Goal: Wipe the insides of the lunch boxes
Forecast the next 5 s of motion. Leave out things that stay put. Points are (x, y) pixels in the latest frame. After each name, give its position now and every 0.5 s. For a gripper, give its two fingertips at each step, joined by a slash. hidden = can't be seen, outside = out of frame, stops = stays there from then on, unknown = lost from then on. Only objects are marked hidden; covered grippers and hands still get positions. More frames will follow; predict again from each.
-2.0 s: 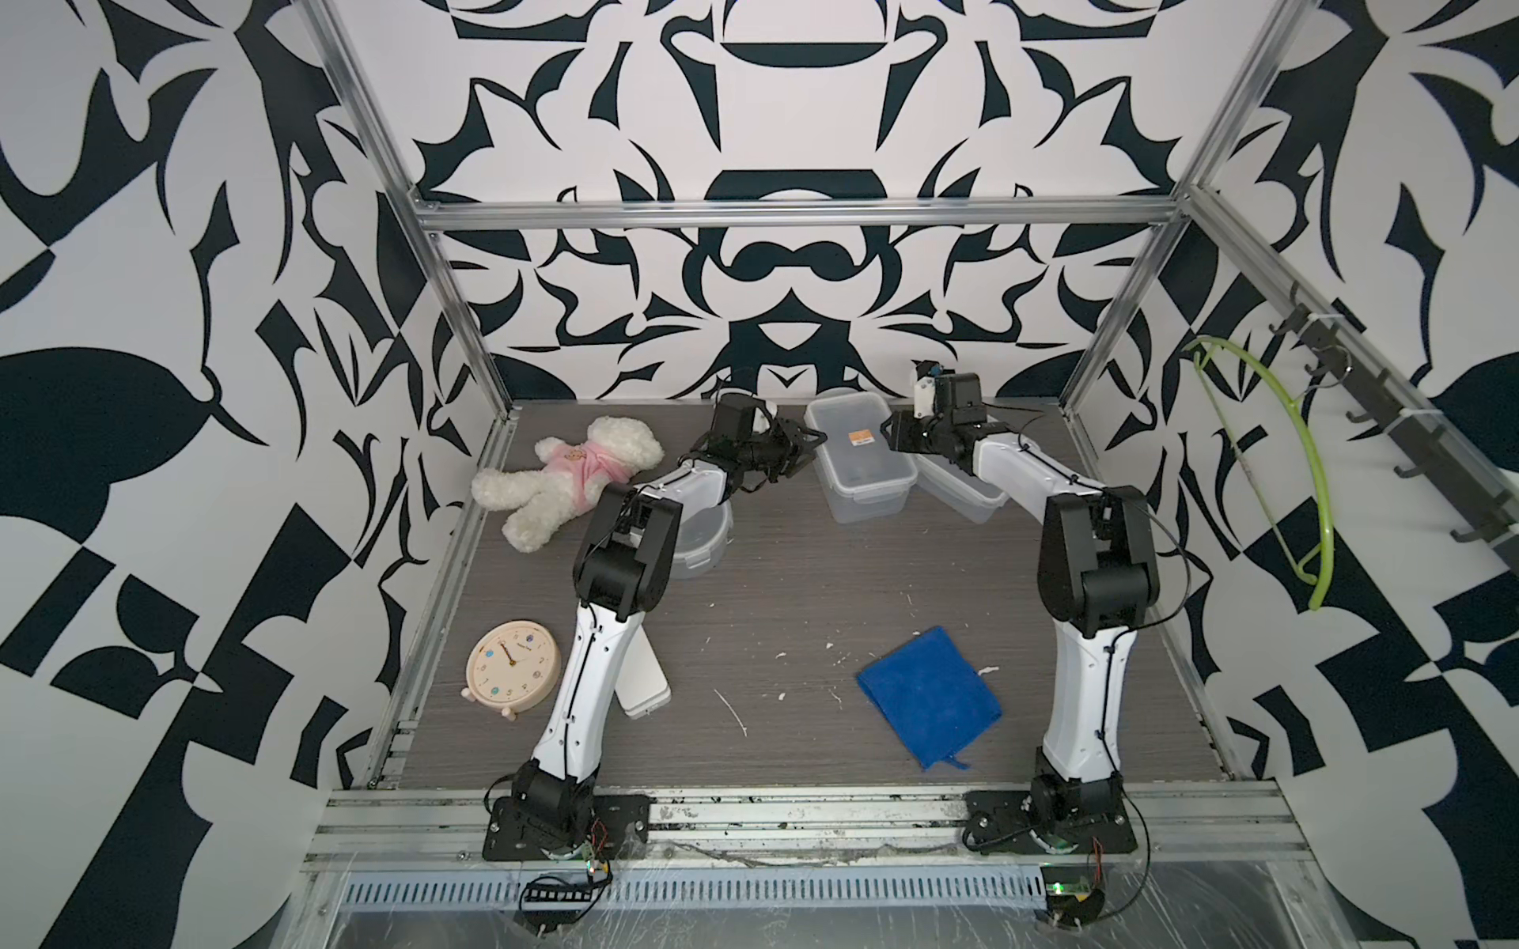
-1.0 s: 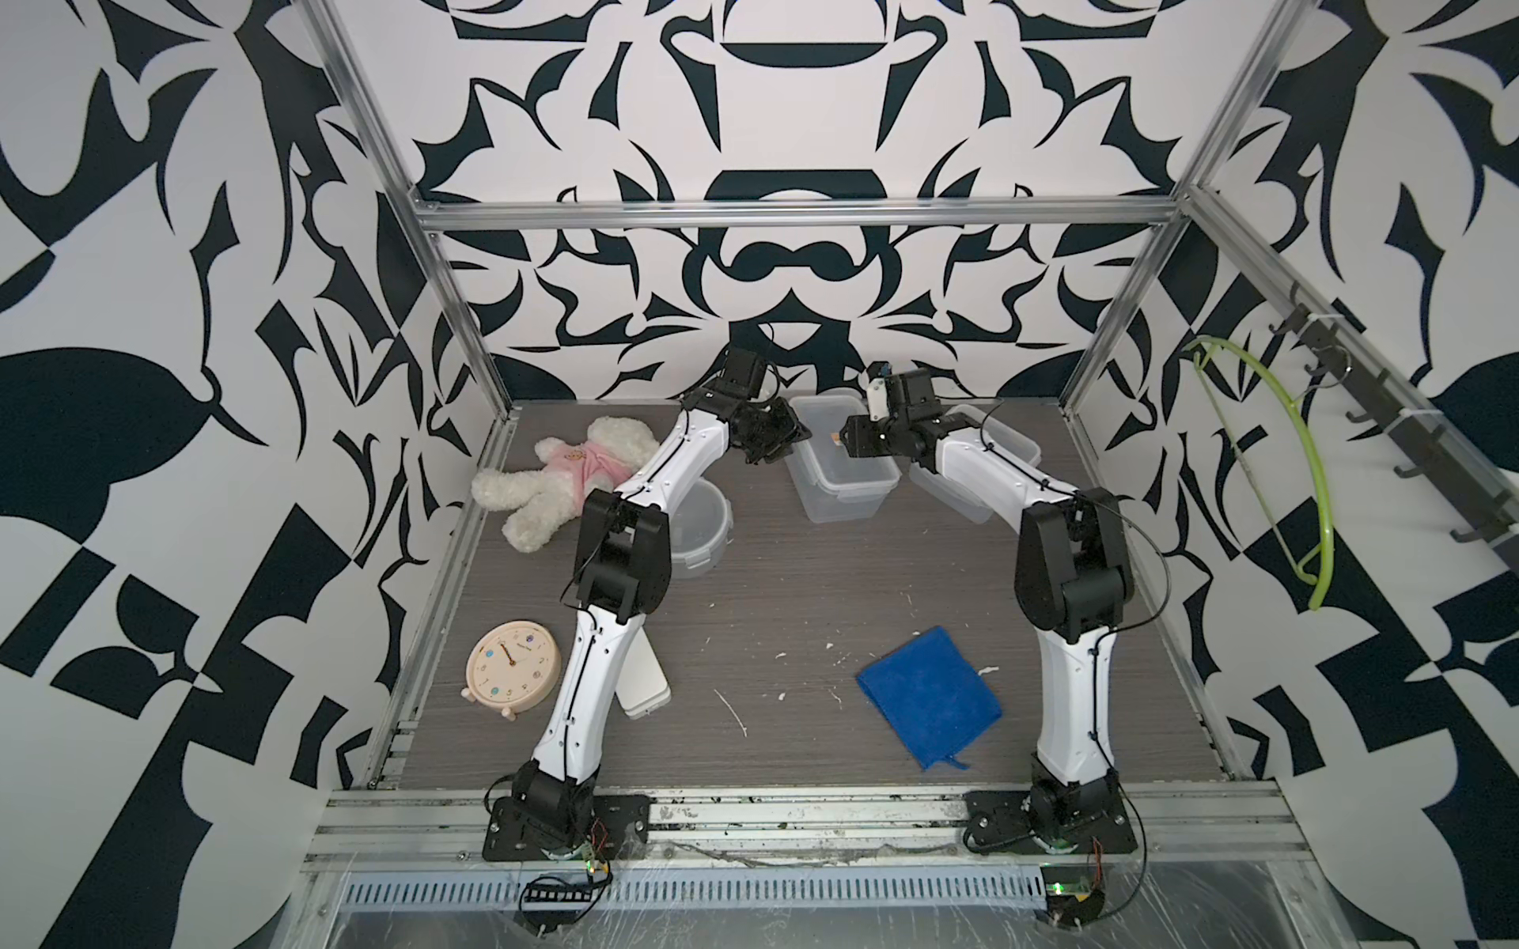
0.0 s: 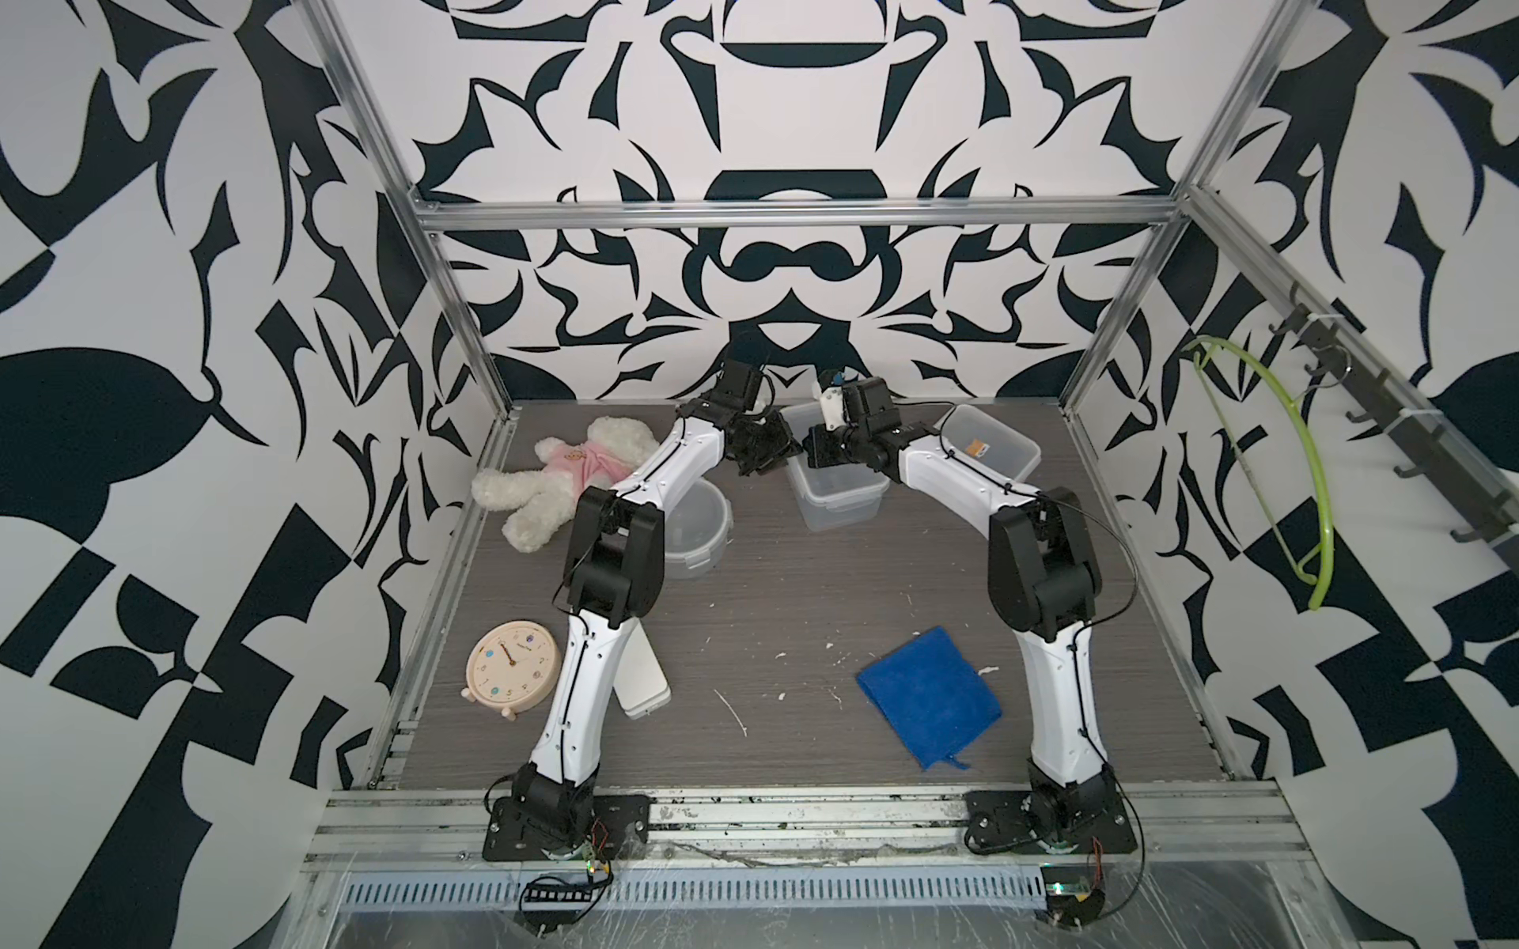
clear rectangular lunch box: (833, 470) (842, 471) (850, 472) (854, 472) (835, 489) (814, 512) (814, 512) (816, 515) (812, 512) (800, 503) (800, 503)
clear lid with orange sticker: (833, 446) (842, 447) (850, 448) (854, 450) (835, 468) (814, 491) (814, 491) (819, 493) (812, 491) (800, 482) (800, 482)
robot's left gripper: (787, 464)/(801, 455) (795, 516)/(803, 508) (794, 506)/(808, 490) (787, 450)/(806, 434) (771, 431)/(794, 418) (763, 448)/(788, 435) (804, 466)/(830, 457) (821, 498)/(844, 489) (829, 492)/(850, 483) (820, 468)/(837, 459) (826, 463)/(841, 454)
robot's right gripper: (802, 451)/(804, 450) (791, 457)/(793, 457) (809, 454)/(810, 454) (869, 422)/(873, 422) (849, 415)/(853, 416) (825, 435)/(829, 435) (881, 490)/(913, 492) (885, 526)/(904, 536) (866, 506)/(871, 516) (860, 485)/(861, 495) (859, 485)/(867, 495)

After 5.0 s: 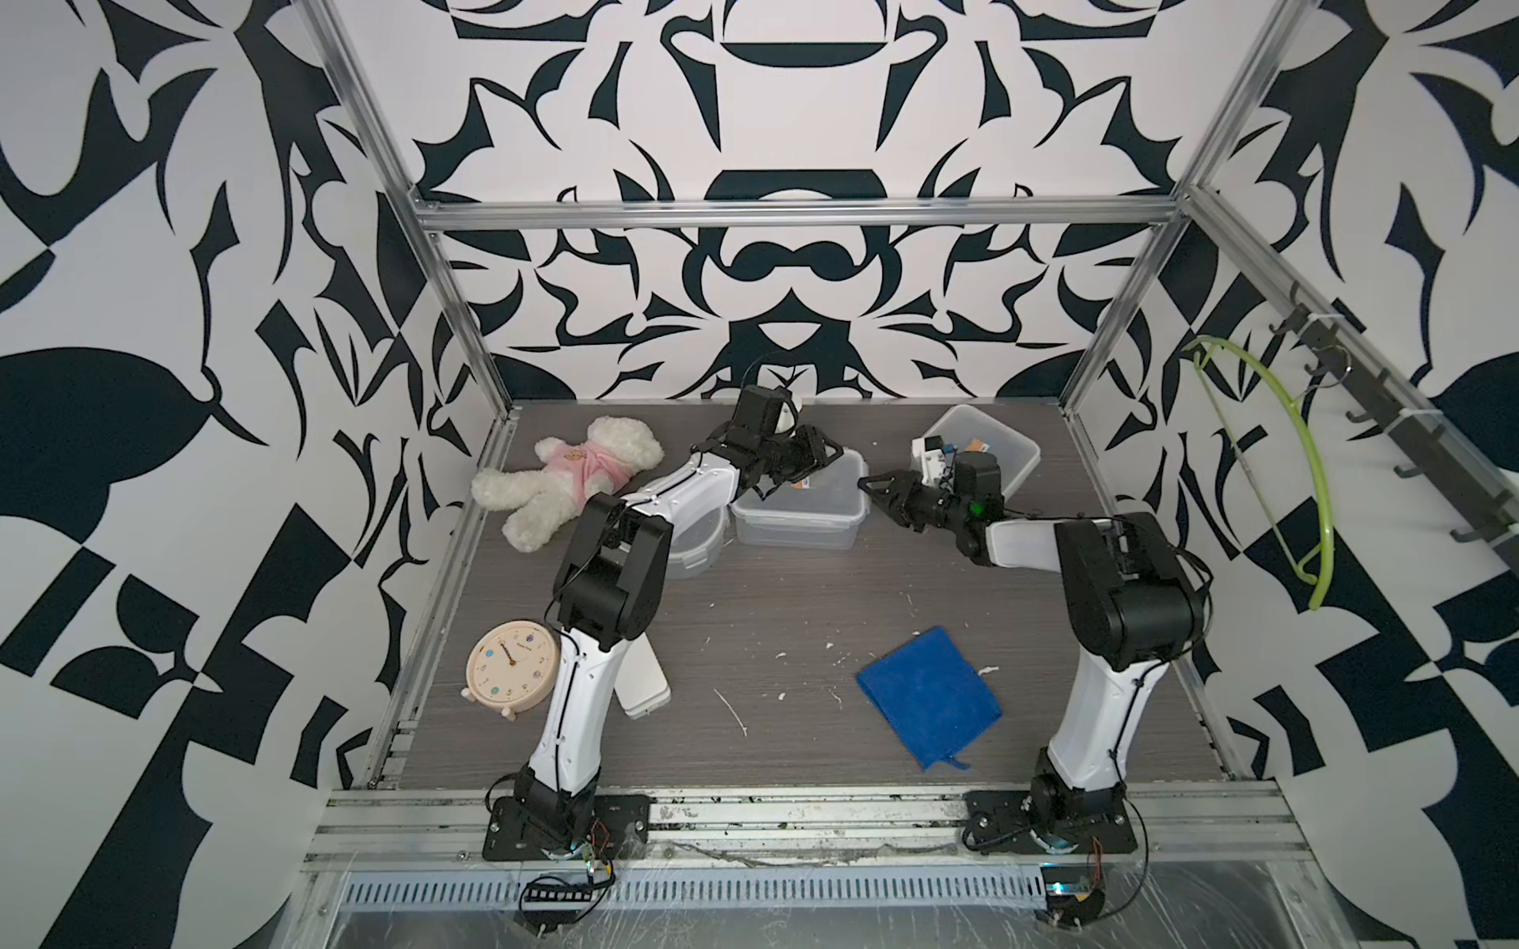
robot's left gripper: (826, 463)/(841, 454) (826, 459)/(841, 451) (792, 423)/(815, 415) (723, 430)/(746, 422) (736, 457)/(759, 450) (754, 470)/(780, 461) (822, 469)/(847, 460) (807, 477)/(830, 467) stops
robot's right gripper: (859, 485)/(867, 495) (865, 481)/(883, 485) (876, 498)/(879, 498) (852, 515)/(854, 515) (866, 458)/(868, 458) (883, 459)/(886, 459) (885, 475)/(894, 481) (850, 481)/(858, 489) (847, 477)/(851, 488) (844, 471)/(844, 481) (841, 471)/(840, 475)

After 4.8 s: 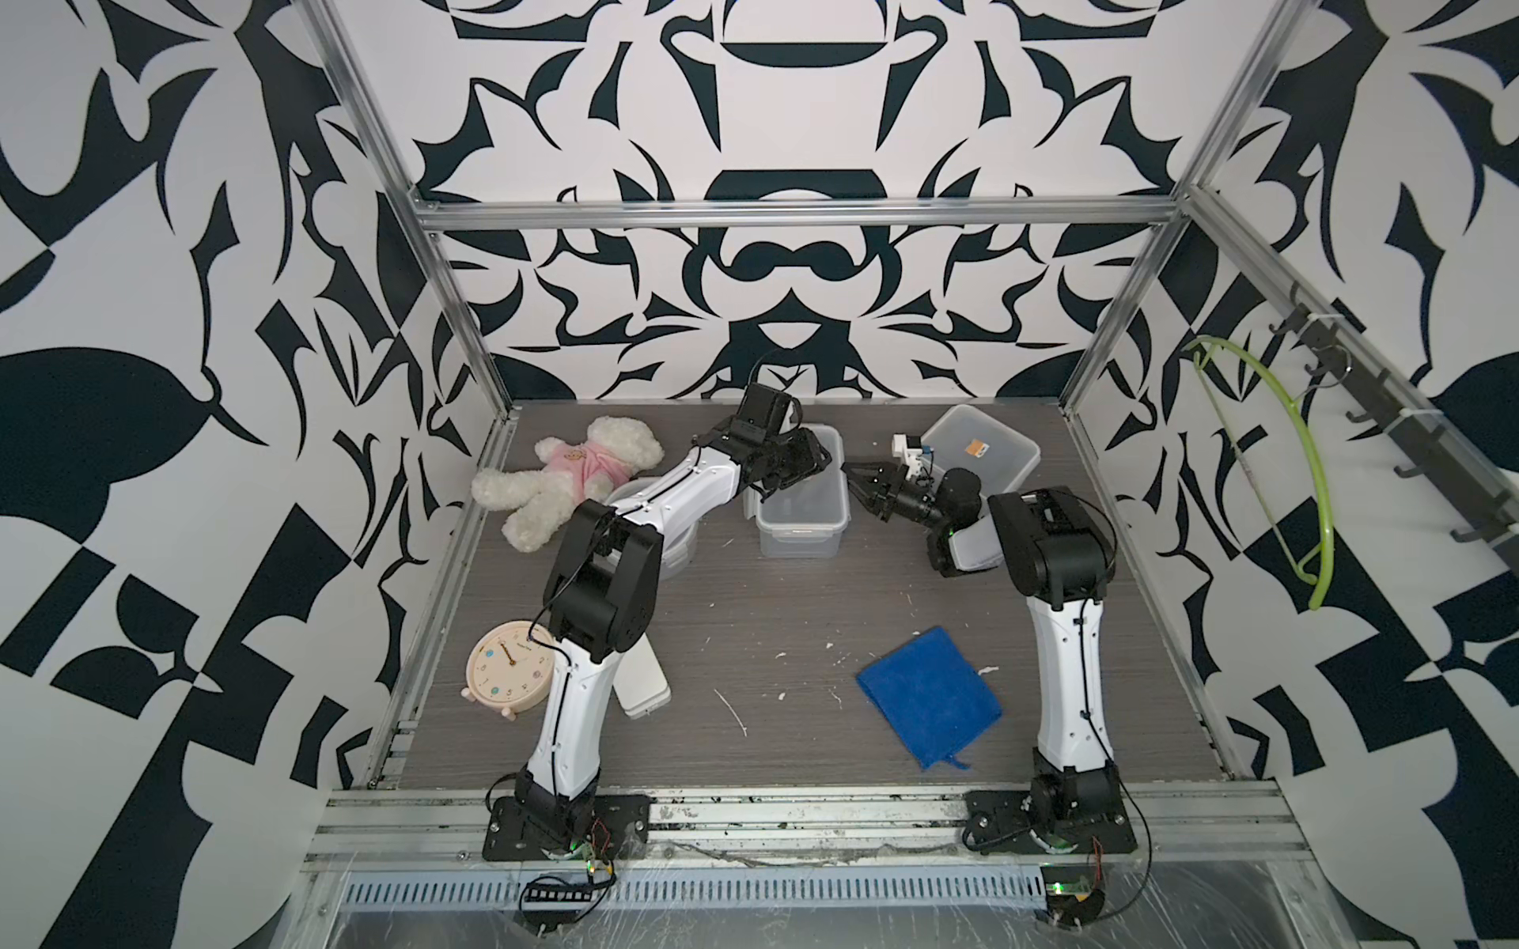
clear rectangular lunch box: (802, 496) (797, 496) (795, 496) (792, 496) (789, 496) (788, 496) (787, 494) (790, 491) (802, 484) (808, 466) (809, 465)
clear lid with orange sticker: (802, 477) (797, 477) (795, 475) (792, 475) (789, 475) (788, 475) (785, 473) (789, 469) (802, 463) (810, 449) (812, 442)
robot's left gripper: (810, 471)/(830, 462) (816, 467)/(834, 458) (816, 467)/(832, 458) (818, 465)/(832, 457) (817, 465)/(831, 458) (819, 462)/(833, 453) (795, 426)/(819, 417) (737, 419)/(767, 408) (748, 426)/(764, 420) (744, 465)/(757, 459) (763, 412)/(782, 403)
robot's right gripper: (840, 470)/(840, 479) (840, 468)/(839, 478) (832, 465)/(831, 477) (826, 464)/(825, 474) (829, 465)/(833, 474) (832, 518)/(834, 519) (844, 508)/(846, 508) (819, 567)/(821, 567) (853, 534)/(856, 534) (872, 494)/(875, 494) (890, 458)/(903, 462)

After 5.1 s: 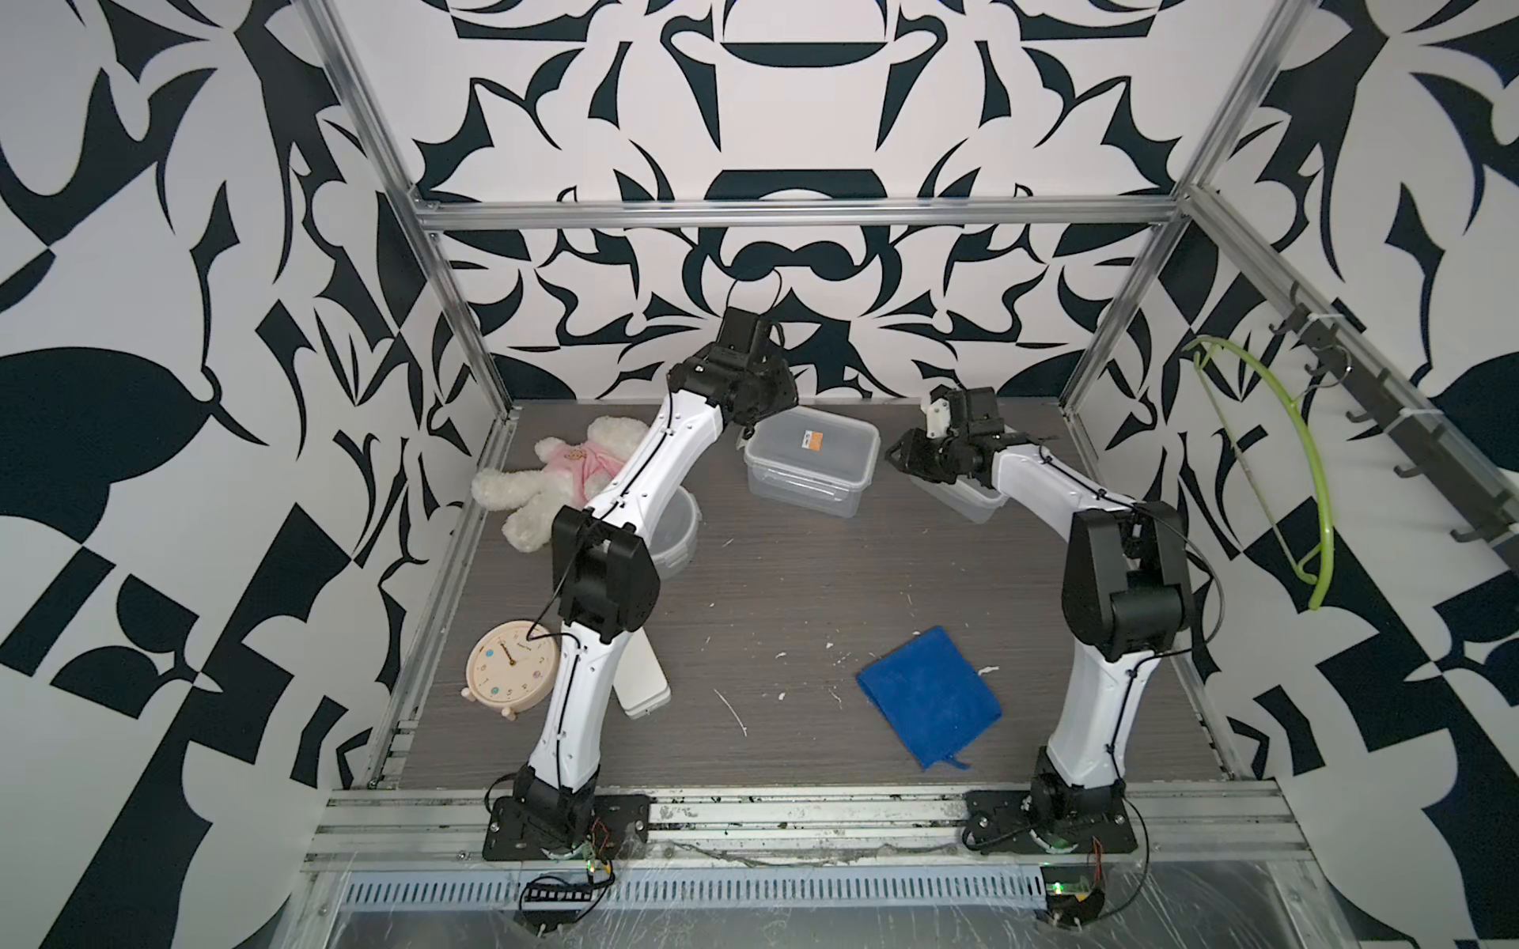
robot's left gripper: (774, 401)/(795, 392) (807, 432)/(826, 423) (811, 430)/(827, 422) (812, 430)/(827, 422) (817, 431)/(832, 423) (825, 434)/(840, 426) (826, 433)/(841, 425) (825, 433)/(842, 425) (810, 444)/(829, 436) stops
robot's right gripper: (885, 455)/(901, 461) (866, 456)/(879, 468) (867, 468)/(879, 481) (859, 447)/(867, 460) (856, 443)/(858, 454) (855, 453)/(862, 465) (859, 454)/(861, 454) (873, 489)/(889, 498) (865, 465)/(870, 478) (847, 457)/(849, 472) (848, 456)/(848, 467)

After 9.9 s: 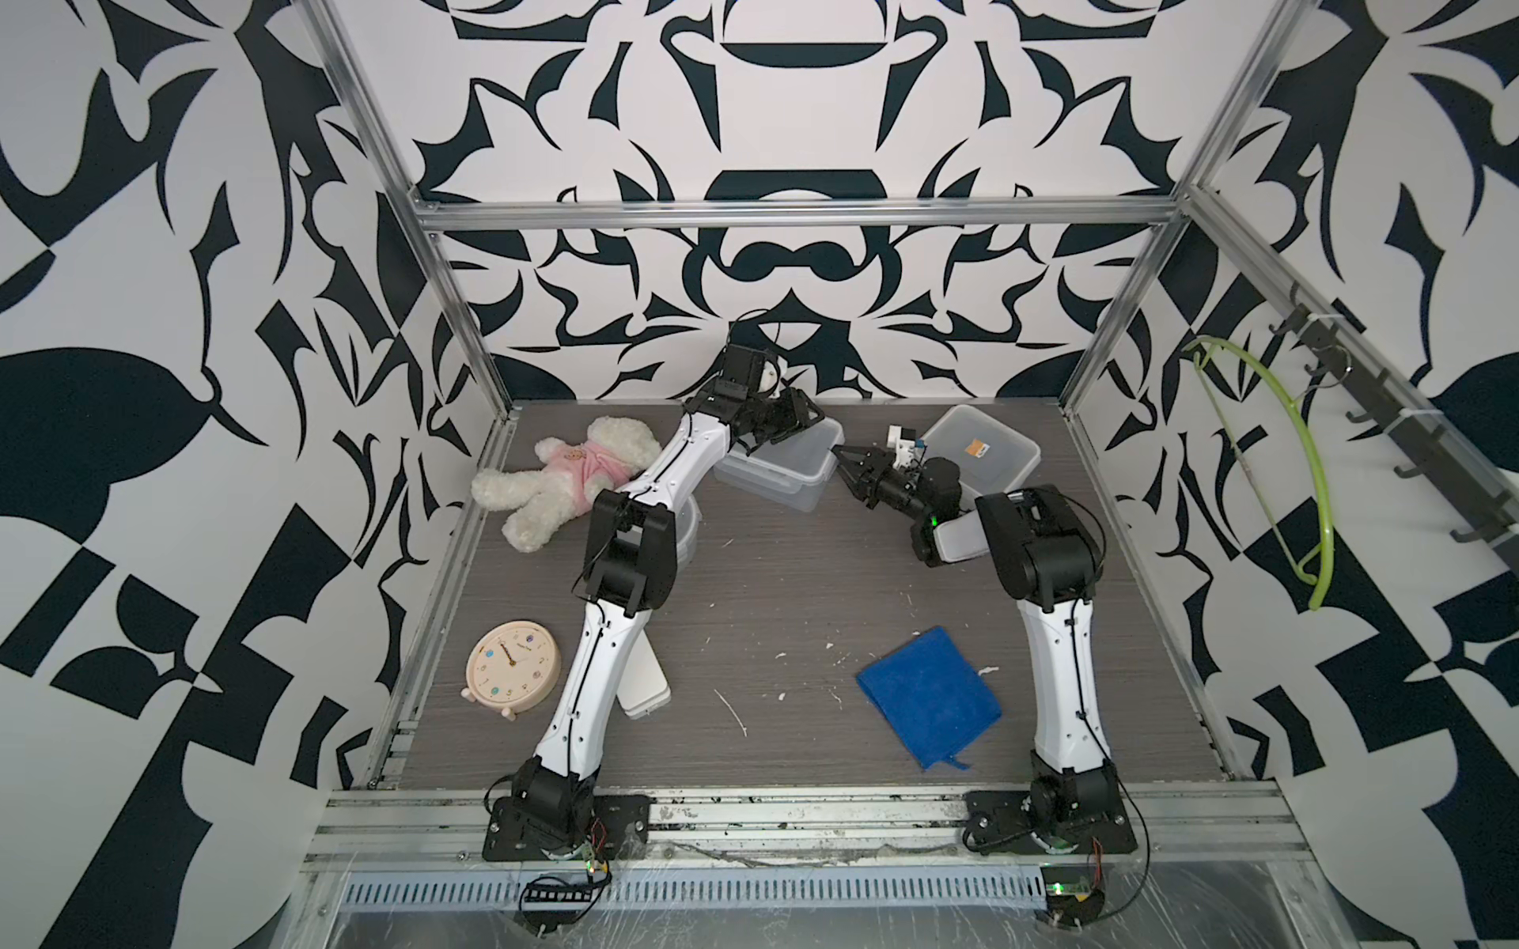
clear lid with orange sticker: (778, 441) (778, 441) (769, 439) (769, 435) (774, 432) (781, 428) (783, 421) (788, 420) (794, 421) (800, 428) (809, 429)
robot's left gripper: (805, 428)/(823, 419) (809, 426)/(826, 417) (811, 424)/(827, 416) (777, 421)/(803, 410) (665, 403)/(690, 387) (719, 431)/(743, 417) (721, 429)/(743, 414) (722, 426)/(744, 412) (735, 449)/(759, 437) (752, 429)/(780, 417) (756, 427)/(784, 414)

